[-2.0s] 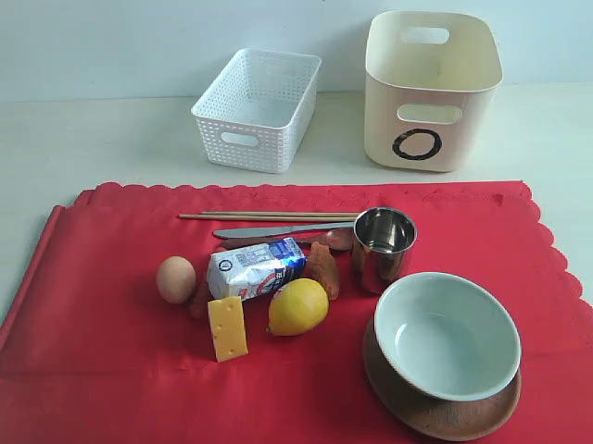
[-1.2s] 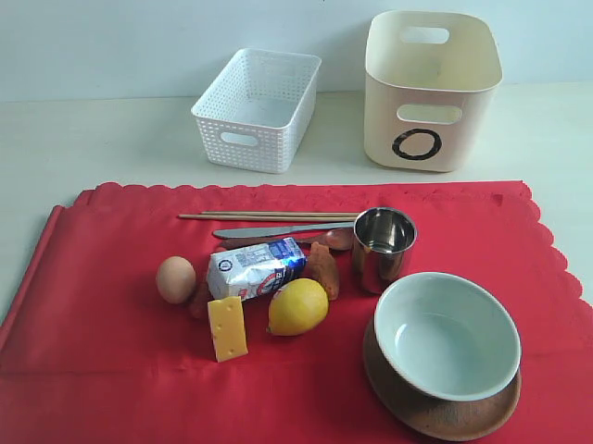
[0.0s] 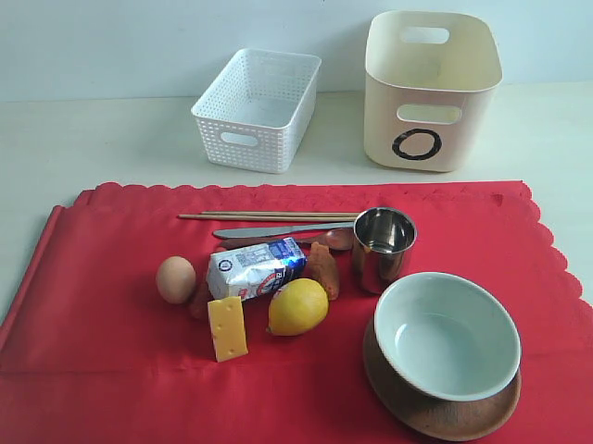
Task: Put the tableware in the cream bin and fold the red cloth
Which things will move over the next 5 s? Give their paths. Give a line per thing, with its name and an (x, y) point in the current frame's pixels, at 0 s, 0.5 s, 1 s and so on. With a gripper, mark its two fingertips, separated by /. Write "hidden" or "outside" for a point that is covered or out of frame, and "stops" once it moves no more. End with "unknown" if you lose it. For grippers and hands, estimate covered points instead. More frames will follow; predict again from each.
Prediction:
robot's right gripper: outside outside outside outside outside (421, 16)/(421, 15) (309, 139)/(310, 139) (248, 224)/(271, 191) (253, 295)/(256, 232) (244, 266)/(247, 225) (206, 55)/(239, 23)

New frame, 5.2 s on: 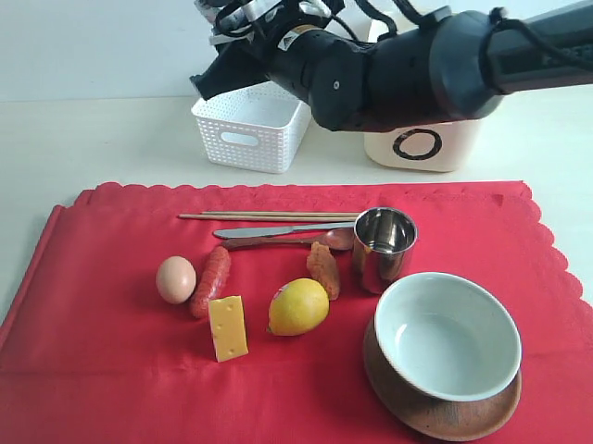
blue and white milk carton: hidden (266, 71) (267, 85) (264, 105) (260, 118) stops
robot's right gripper: (219, 36)/(254, 14) (252, 62)/(286, 58) (247, 56)/(282, 50) (238, 41)/(293, 33) (227, 59)/(278, 35) (244, 134)/(281, 93) (224, 245)/(230, 190) (207, 349)/(198, 285) (228, 364)/(218, 306) (228, 356)/(222, 315) (228, 357)/(222, 315)

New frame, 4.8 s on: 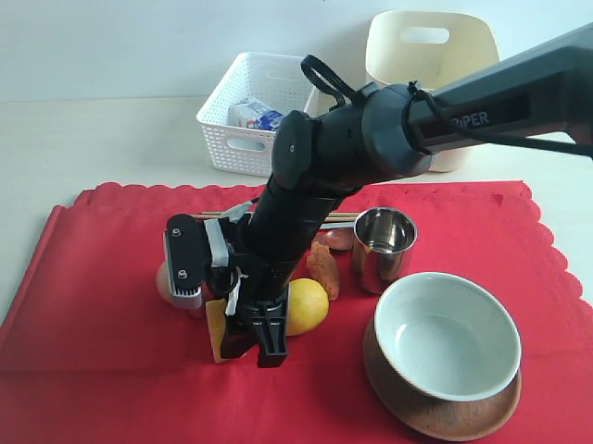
yellow cheese wedge: (225, 330) (228, 331) (238, 329) (239, 328) (238, 327) (226, 300) (199, 238) (207, 169) (236, 96) (251, 60) (256, 144)
robot's right gripper: (228, 357)/(222, 316) (219, 331)/(215, 297) (213, 299)/(213, 297) (236, 330)/(242, 279) (249, 345)/(252, 302) (244, 347)/(249, 304) (225, 305)/(234, 261) (196, 139)/(226, 103) (244, 71)/(277, 51) (250, 79)/(283, 61) (243, 76)/(293, 58)

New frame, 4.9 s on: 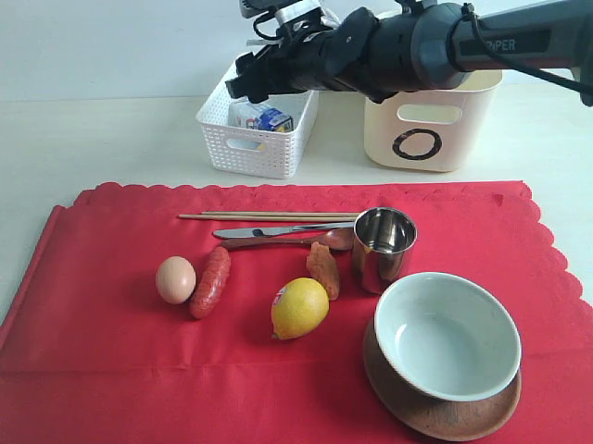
brown egg: (176, 279) (176, 279) (176, 279) (176, 279) (176, 279) (176, 279) (176, 279) (176, 279) (170, 265) (162, 236) hidden
robot's right gripper: (243, 76)/(292, 57) (229, 75)/(278, 51) (221, 102)/(262, 69) (179, 194)/(210, 151) (155, 275)/(181, 224) (154, 296)/(177, 243) (173, 307)/(189, 264) (173, 306)/(188, 263) (167, 295)/(184, 252) (157, 269)/(178, 226) (176, 164)/(206, 128)

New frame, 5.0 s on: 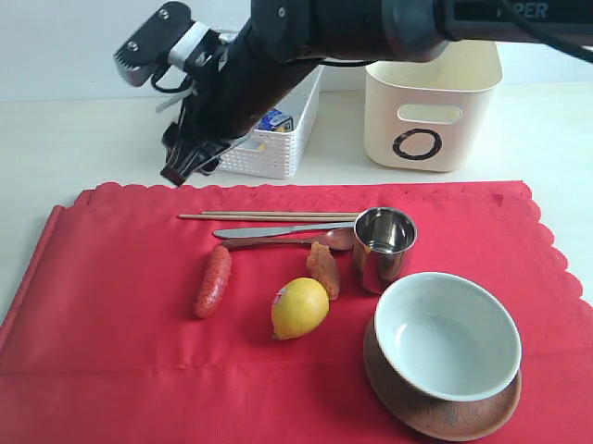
robot's right gripper: (176, 164)/(206, 128) (228, 100)/(264, 76) (239, 93)/(276, 76) (241, 101)/(278, 84) (241, 99)/(278, 83) (239, 99)/(280, 81) (232, 95)/(274, 74) (230, 135)/(270, 109) (156, 239)/(202, 205) (184, 293)/(233, 267) (185, 288)/(212, 277)

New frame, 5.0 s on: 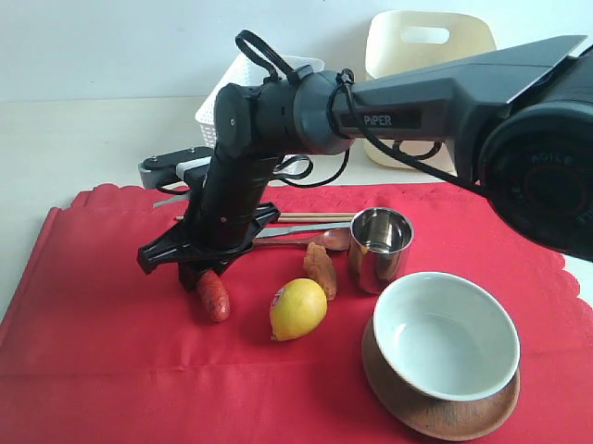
red sausage: (210, 290) (207, 291) (208, 292) (199, 246) (226, 155) (240, 93) (245, 87) (245, 89) (245, 119) (249, 129) (250, 131)
robot's right gripper: (185, 288)/(212, 277) (182, 289)/(209, 278) (180, 287)/(208, 276) (167, 238)/(196, 227) (203, 143)/(231, 136) (215, 50)/(242, 45) (223, 67)/(247, 57) (223, 66)/(246, 56) (214, 68)/(253, 50) (226, 81)/(267, 61) (258, 86)/(294, 53)

